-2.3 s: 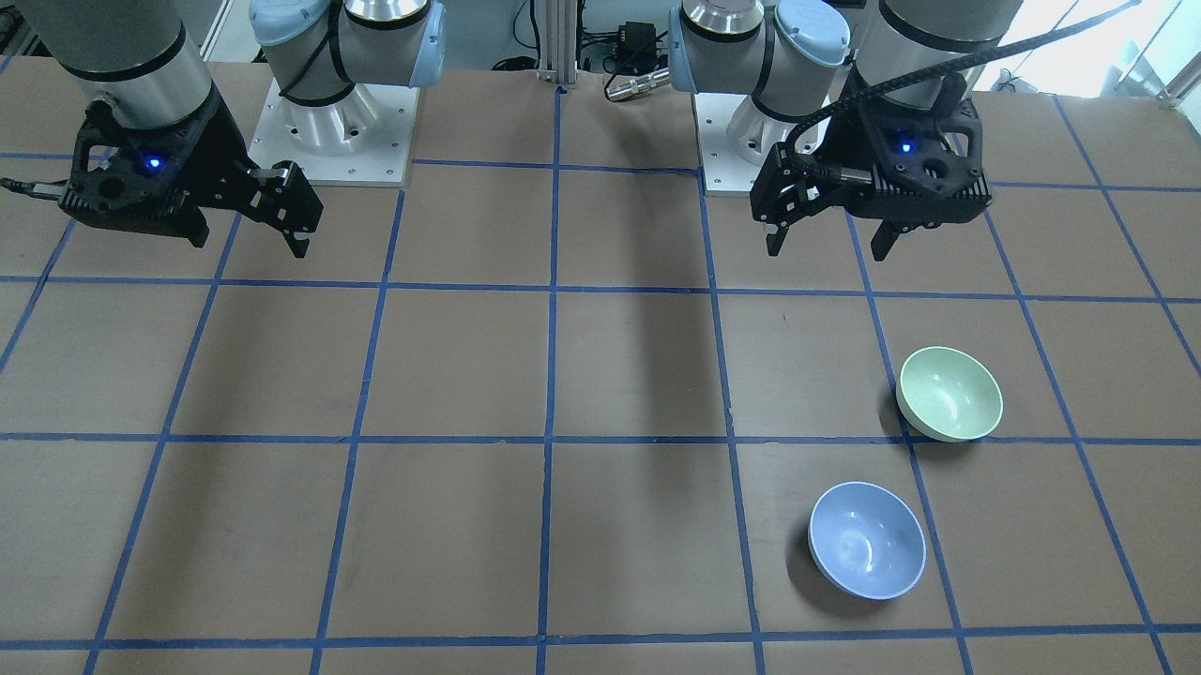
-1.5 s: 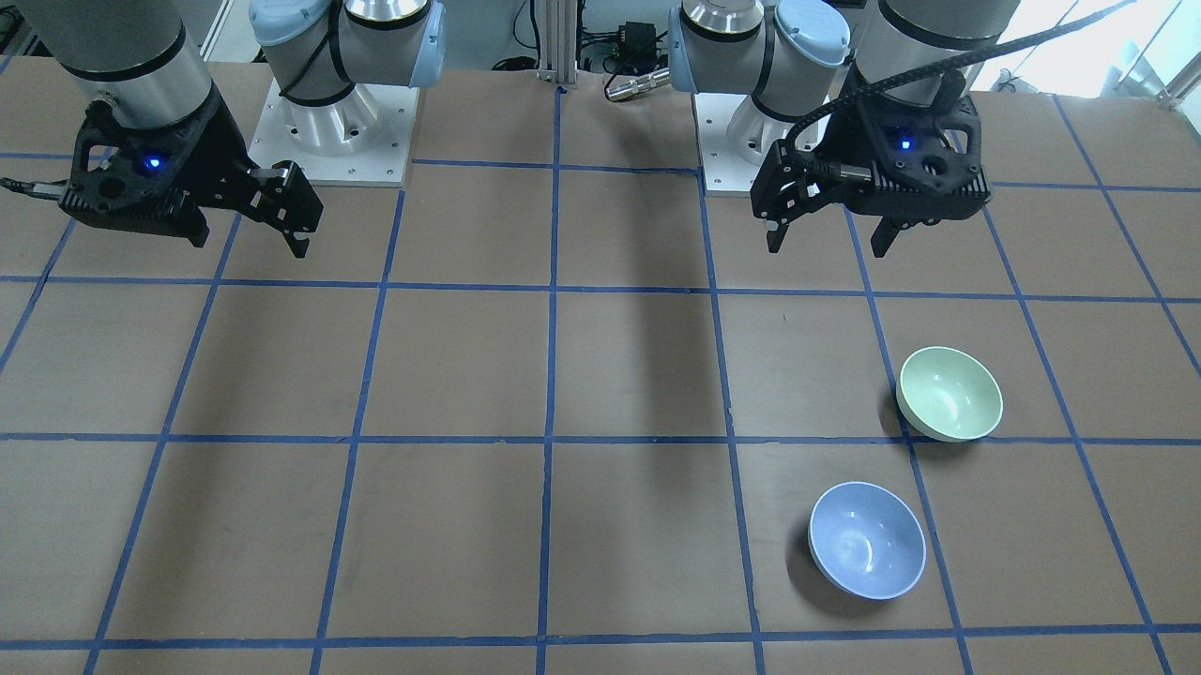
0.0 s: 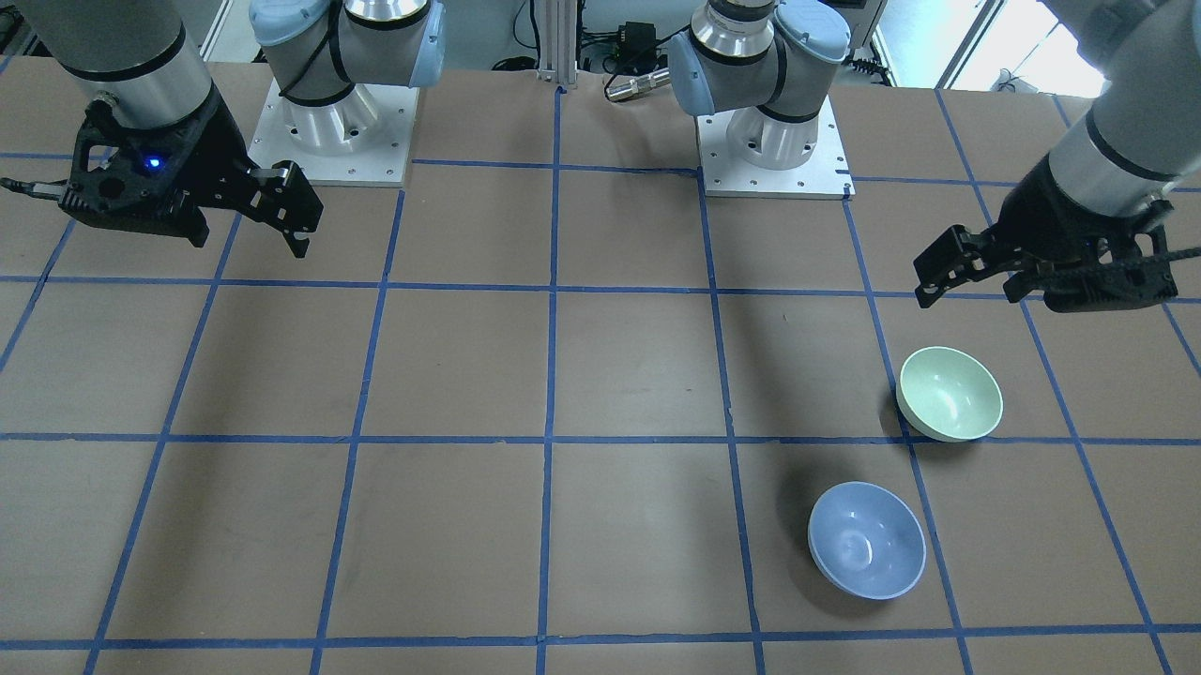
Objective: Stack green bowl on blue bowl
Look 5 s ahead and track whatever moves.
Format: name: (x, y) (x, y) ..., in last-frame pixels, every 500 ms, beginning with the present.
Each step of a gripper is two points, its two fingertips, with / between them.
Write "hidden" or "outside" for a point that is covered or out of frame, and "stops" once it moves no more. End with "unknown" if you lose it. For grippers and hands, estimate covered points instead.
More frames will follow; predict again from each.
green bowl: (950, 394) (950, 394) (950, 394) (950, 394) (950, 394) (950, 394) (950, 394) (948, 393) (944, 392) (951, 396) (990, 394)
robot's left gripper: (1001, 297)/(920, 302) (1028, 342)/(957, 346) (1036, 372)/(972, 374) (1020, 388)/(960, 388) (1019, 395)/(961, 390) (997, 399)/(944, 393) (990, 402)/(939, 396) (968, 404)/(948, 402) (962, 404)/(955, 403) (978, 406)/(971, 405) (1013, 404)/(1010, 404)

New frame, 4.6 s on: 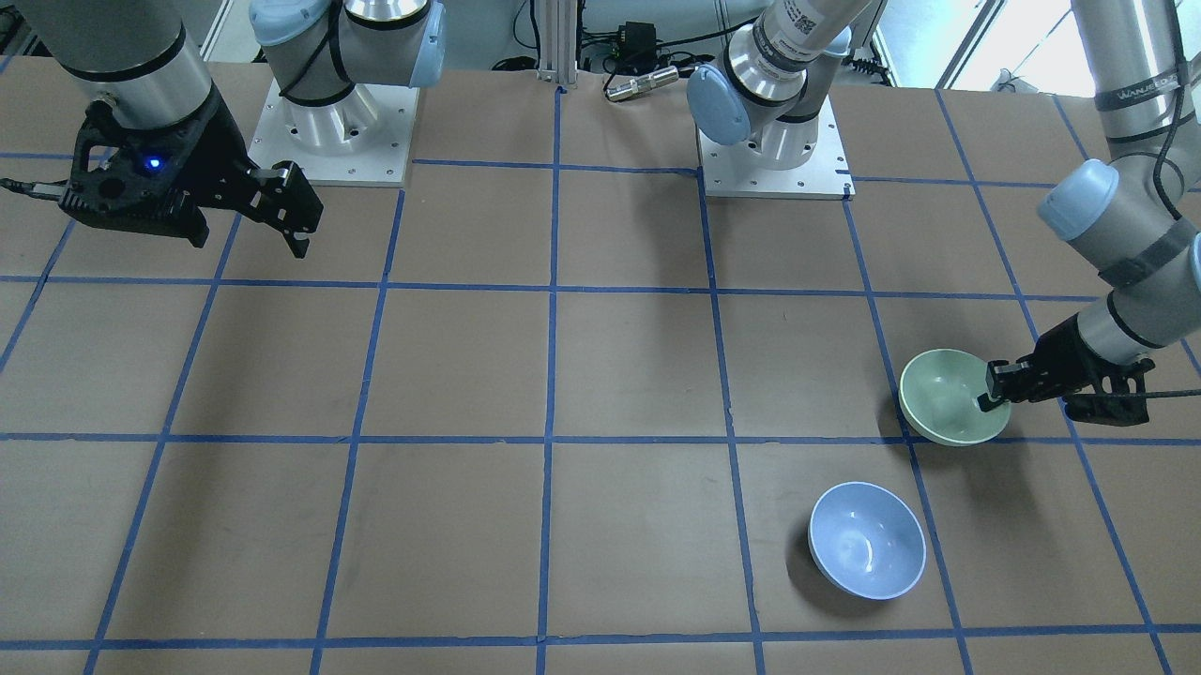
green bowl: (953, 398) (998, 393) (1013, 399) (975, 428) (934, 467) (899, 501) (894, 507) (889, 513) (889, 519) stops
robot's left gripper: (984, 407)/(979, 406) (1020, 404)/(1017, 403) (1054, 406)/(1051, 405) (985, 441)/(982, 441) (937, 491)/(934, 491) (924, 504)/(921, 504) (922, 506)/(919, 506) (918, 516)/(915, 516) (918, 524)/(915, 524) stops

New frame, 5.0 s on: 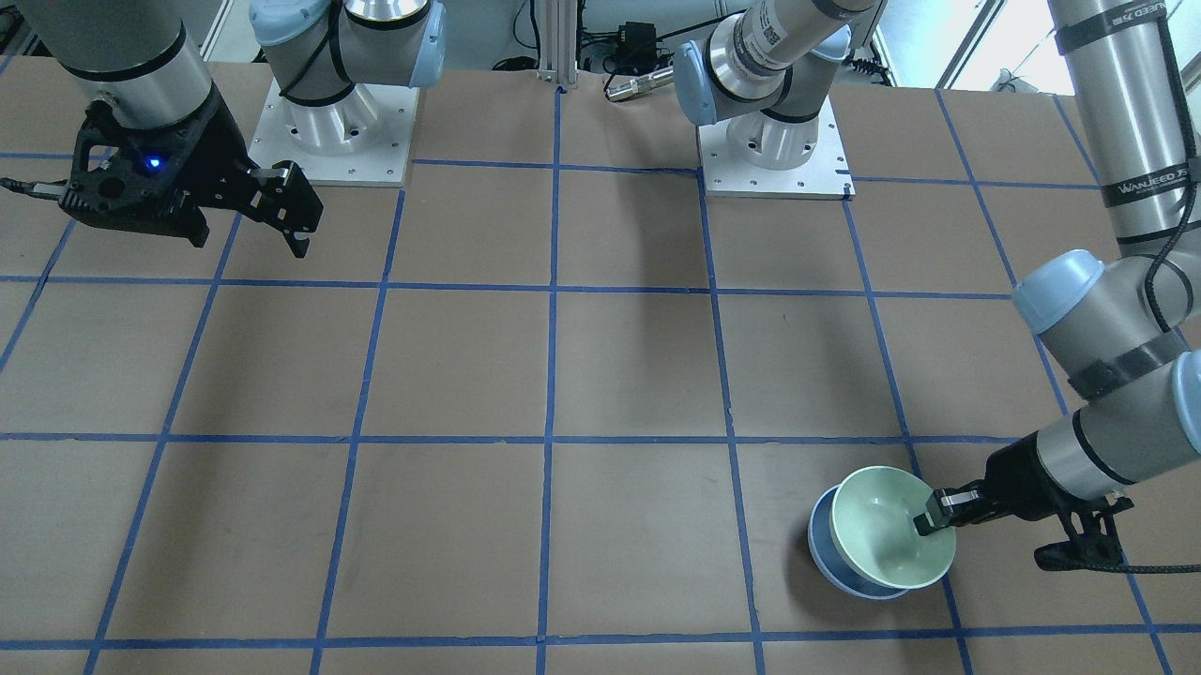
robot's left gripper: (920, 528)/(916, 528) (929, 530)/(911, 532) (959, 523)/(906, 528) (966, 486)/(897, 490) (911, 409)/(831, 416) (885, 316)/(797, 318) (883, 257)/(794, 257) (879, 235)/(790, 235) stops

